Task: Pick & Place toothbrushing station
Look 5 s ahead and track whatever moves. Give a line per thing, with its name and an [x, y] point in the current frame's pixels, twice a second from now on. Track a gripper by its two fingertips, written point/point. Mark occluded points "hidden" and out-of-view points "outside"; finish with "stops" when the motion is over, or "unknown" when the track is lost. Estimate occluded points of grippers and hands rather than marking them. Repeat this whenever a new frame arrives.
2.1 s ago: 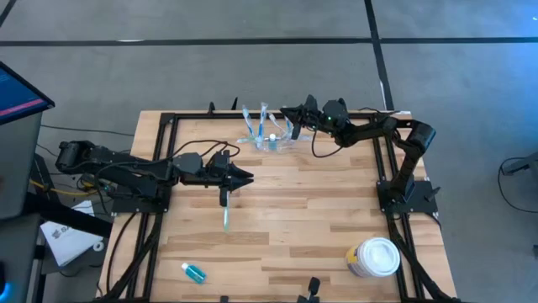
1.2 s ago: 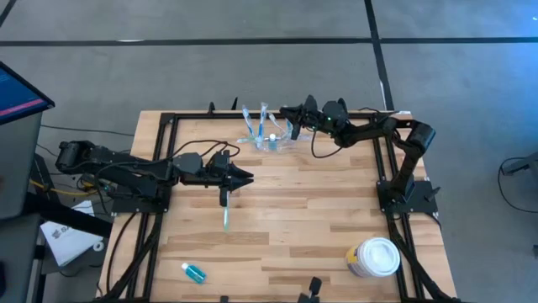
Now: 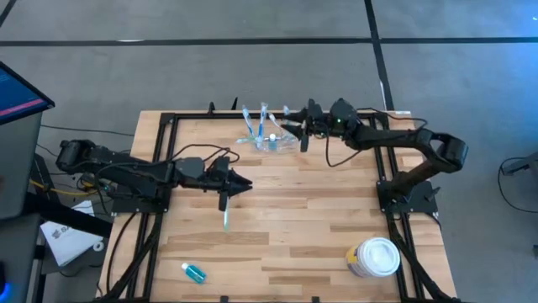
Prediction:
green and white toothbrush: [226, 207] [226, 207] [226, 207] [226, 207] [226, 207] [226, 207] [227, 208] [233, 202] [243, 191] [252, 181] [263, 179]
robot's left gripper: [252, 183]/[252, 187] [245, 199]/[245, 202] [231, 198]/[233, 200] [227, 206]/[230, 207] [226, 212]/[229, 213] [222, 219]/[226, 220] [223, 219]/[229, 222] [225, 221]/[226, 221] [233, 210]/[234, 210] [248, 192]/[248, 192] [262, 190]/[262, 191]
robot's right gripper: [281, 124]/[282, 117] [277, 157]/[277, 150] [278, 179]/[277, 171] [279, 182]/[279, 175] [280, 182]/[279, 175] [281, 183]/[280, 176] [281, 183]/[280, 176] [281, 183]/[280, 176] [281, 185]/[280, 177] [276, 185]/[276, 177] [275, 185]/[274, 177]

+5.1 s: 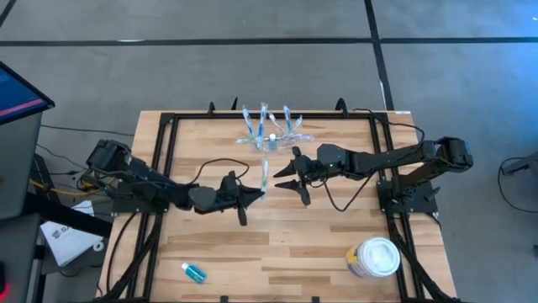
green and white toothbrush: [265, 179] [278, 176] [278, 176] [277, 176] [277, 175] [277, 172] stops
robot's left gripper: [263, 191]/[264, 191] [277, 187]/[277, 188] [277, 186]/[277, 187] [275, 184]/[276, 188] [264, 172]/[265, 177] [268, 171]/[269, 178] [268, 160]/[271, 175] [277, 161]/[280, 175] [277, 159]/[279, 170] [278, 163]/[278, 164] [278, 165]/[278, 165]

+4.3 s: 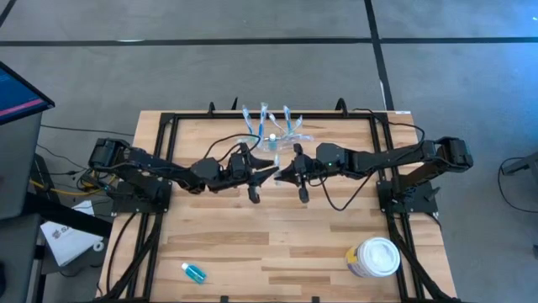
green and white toothbrush: [277, 170] [277, 170] [277, 170] [261, 170] [253, 150] [251, 136] [253, 129] [258, 126] stops
robot's left gripper: [277, 161]/[279, 166] [278, 163]/[278, 164] [278, 168]/[278, 168] [260, 166]/[260, 166] [251, 145]/[251, 145] [250, 129]/[250, 129] [250, 121]/[250, 121] [258, 121]/[258, 121] stops
robot's right gripper: [275, 178]/[275, 177] [275, 176]/[275, 175] [275, 174]/[275, 170] [275, 172]/[276, 164] [275, 170]/[275, 163] stops

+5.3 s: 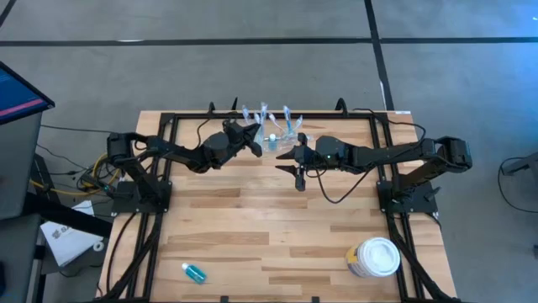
robot's left gripper: [259, 125]/[259, 125] [260, 125]/[260, 125] [259, 126]/[259, 126] [260, 128]/[260, 128] [260, 129]/[260, 129] [259, 127]/[262, 129] [259, 124]/[263, 126] [256, 118]/[260, 121] [251, 158]/[253, 162] [243, 193]/[244, 198] [224, 230]/[226, 233]

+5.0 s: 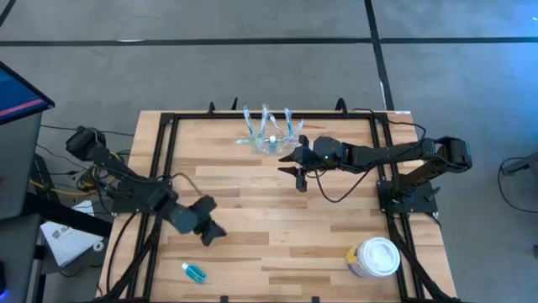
robot's left gripper: [224, 230]/[226, 233] [208, 251]/[210, 253] [202, 255]/[203, 258] [201, 256]/[201, 260] [190, 261]/[188, 266] [183, 263]/[181, 267] [184, 262]/[182, 268] [186, 259]/[181, 268] [185, 259]/[181, 269] [188, 260]/[183, 269] [189, 262]/[185, 270]

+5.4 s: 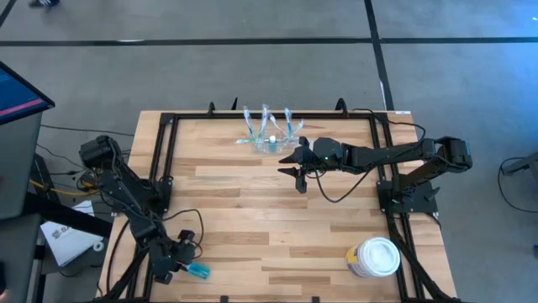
small teal mouthwash bottle: [197, 269] [215, 249] [233, 230] [249, 215] [257, 201] [259, 195] [267, 196] [275, 198] [279, 199] stops
robot's left gripper: [190, 262]/[187, 266] [203, 250]/[202, 255] [223, 232]/[224, 236] [240, 221]/[241, 223] [248, 210]/[250, 210] [251, 205]/[252, 205] [258, 203]/[259, 204] [268, 206]/[269, 206] stops
robot's right gripper: [278, 170]/[279, 163] [278, 170]/[279, 163] [278, 179]/[277, 172] [279, 191]/[278, 183] [281, 198]/[279, 190] [280, 199]/[278, 188] [280, 200]/[278, 190] [284, 201]/[281, 191] stops

